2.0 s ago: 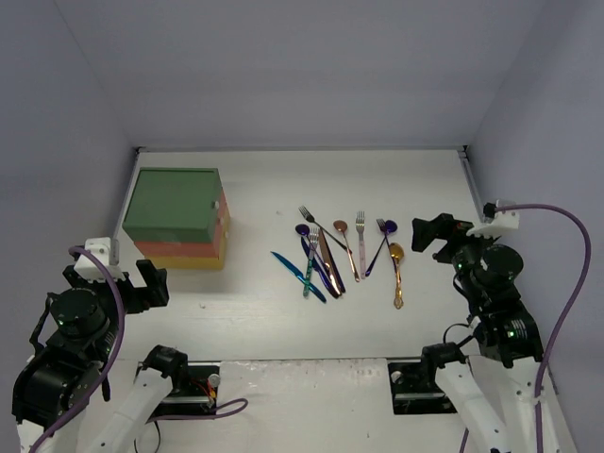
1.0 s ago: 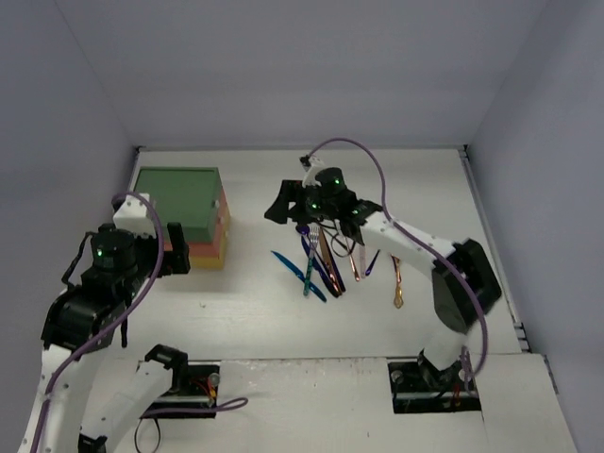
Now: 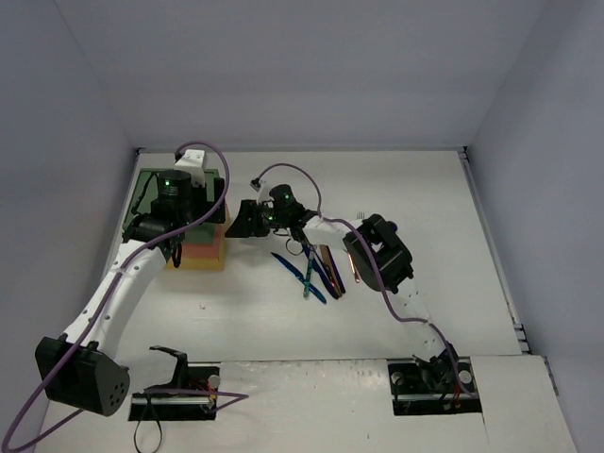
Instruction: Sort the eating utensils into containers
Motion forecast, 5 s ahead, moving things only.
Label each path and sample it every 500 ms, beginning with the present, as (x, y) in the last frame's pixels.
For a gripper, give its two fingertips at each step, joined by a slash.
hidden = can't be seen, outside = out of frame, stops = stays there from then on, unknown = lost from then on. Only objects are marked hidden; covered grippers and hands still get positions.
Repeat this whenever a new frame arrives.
yellow drawer: (192, 238) (192, 238) (192, 238) (192, 238) (189, 238) (189, 238) (189, 238) (190, 238) (195, 237) (204, 237) (216, 236)
robot's right gripper: (227, 235)/(237, 235) (224, 236)/(231, 235) (224, 238)/(228, 238) (223, 240)/(227, 240) (224, 239)/(224, 239) (221, 237)/(225, 237) (220, 238)/(225, 238) (221, 239)/(223, 239) (225, 238)/(226, 238) (238, 238)/(239, 238) (252, 237)/(253, 237)

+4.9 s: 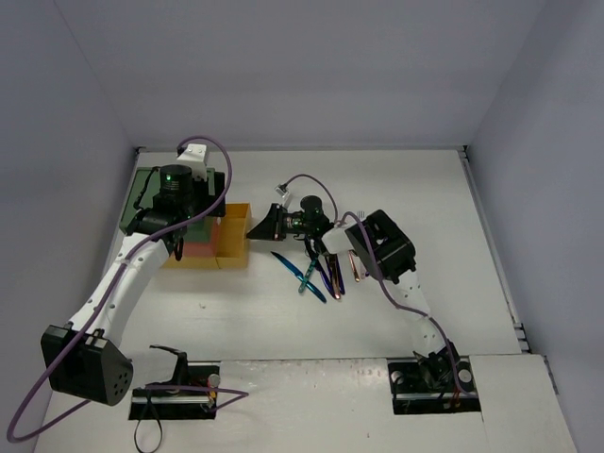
yellow drawer: (215, 236) (224, 237) (231, 237) (233, 236) stops
dark purple knife: (319, 268) (319, 268) (319, 268) (319, 268) (319, 268) (319, 268) (319, 268) (319, 268) (319, 268) (326, 269) (333, 269)
fork with teal handle: (314, 260) (314, 260) (314, 260) (314, 260) (314, 260) (314, 260) (314, 260) (312, 259) (312, 259) (323, 262) (333, 265)
robot's left gripper: (192, 197)/(221, 200) (192, 197)/(221, 200) (192, 197)/(221, 200) (191, 197)/(221, 200) (191, 197)/(221, 200) (168, 203)/(202, 205) (167, 251)/(199, 252) (163, 259)/(195, 258) stops
robot's right gripper: (249, 236)/(251, 237) (258, 238)/(259, 238) (268, 238)/(269, 238) (273, 237)/(273, 237) (279, 235)/(283, 234) (316, 221)/(328, 217) (308, 271)/(316, 266) (301, 275)/(308, 272) (291, 261)/(296, 259) (308, 265)/(313, 263) (322, 273)/(329, 271)

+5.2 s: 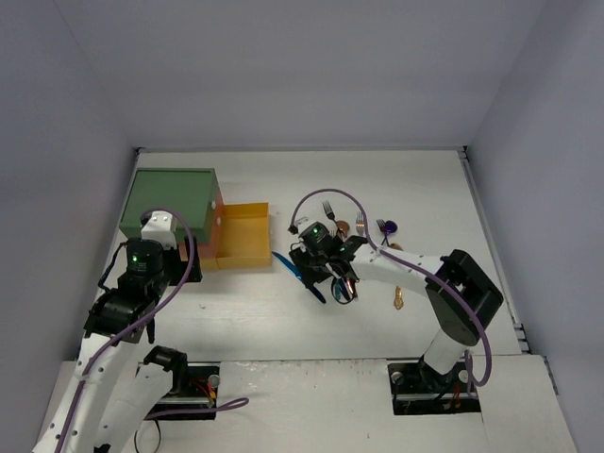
blue knife: (299, 277) (298, 277) (297, 278) (306, 282) (285, 241) (242, 210) (245, 224) (246, 235) (244, 244) (240, 248) (240, 248)
robot's right gripper: (307, 279)/(318, 273) (303, 285)/(315, 277) (302, 282)/(305, 279) (309, 285)/(310, 284) (295, 255)/(296, 254) (245, 214)/(247, 213) (246, 228)/(247, 228) (257, 243)/(258, 242) (251, 244)/(258, 238) (308, 220)/(319, 216) (351, 256)/(362, 255)

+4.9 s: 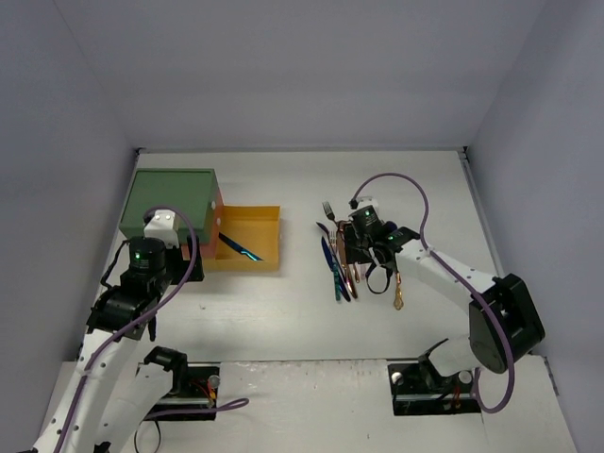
copper knife: (346, 264) (346, 264) (347, 263) (349, 262) (343, 250) (314, 220) (263, 214) (249, 225) (248, 237) (252, 241) (252, 241)
robot's right gripper: (351, 256)/(363, 254) (348, 267)/(357, 266) (347, 270)/(354, 269) (349, 267)/(351, 267) (351, 253)/(353, 253) (311, 221)/(312, 221) (258, 225)/(260, 224) (250, 235)/(251, 234) (253, 248)/(257, 245) (280, 233)/(290, 228) (316, 273)/(327, 269)

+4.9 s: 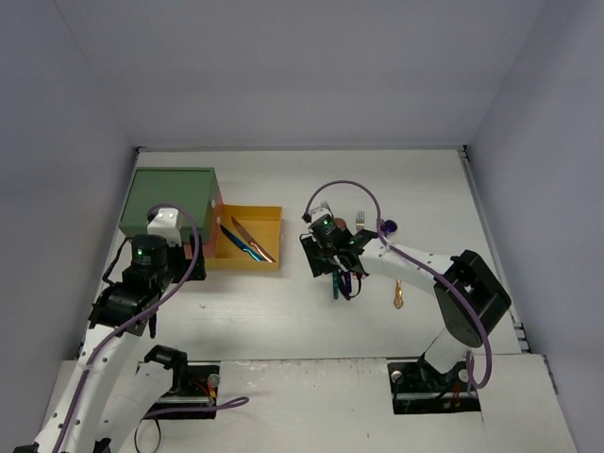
dark purple knife: (335, 270) (335, 270) (335, 270) (335, 270) (335, 270) (335, 270) (334, 269) (329, 267) (331, 271) (341, 282) (339, 288)
fork with teal handle: (335, 266) (335, 266) (335, 266) (335, 266) (335, 266) (334, 266) (327, 265) stops
robot's right gripper: (316, 269)/(326, 265) (322, 278)/(333, 274) (333, 277)/(344, 275) (334, 269)/(345, 267) (341, 273)/(352, 270) (342, 280)/(352, 277) (333, 278)/(341, 275) (329, 270)/(332, 270) (333, 273)/(335, 273) (344, 285)/(346, 284) (352, 301)/(354, 300)

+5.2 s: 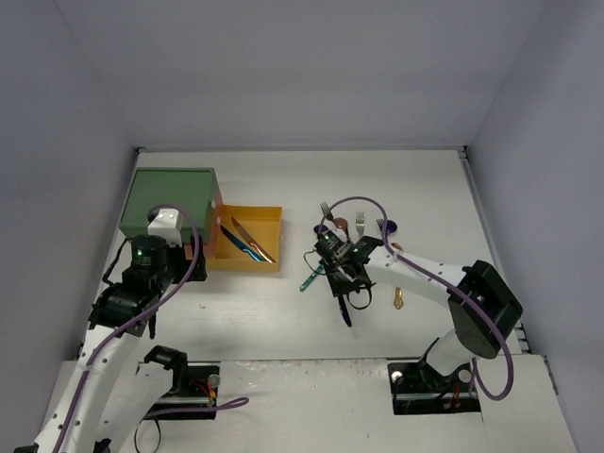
dark purple knife: (338, 291) (293, 237) (270, 232) (253, 237) (248, 241) stops
robot's right gripper: (340, 293)/(342, 292) (299, 244)/(301, 244) (258, 226)/(259, 225) (255, 240)/(256, 239) (250, 242)/(254, 239) (295, 233)/(301, 230) (359, 277)/(366, 275) (351, 283)/(358, 282) (349, 281)/(355, 280) (343, 262)/(347, 262) (344, 264)/(348, 264)

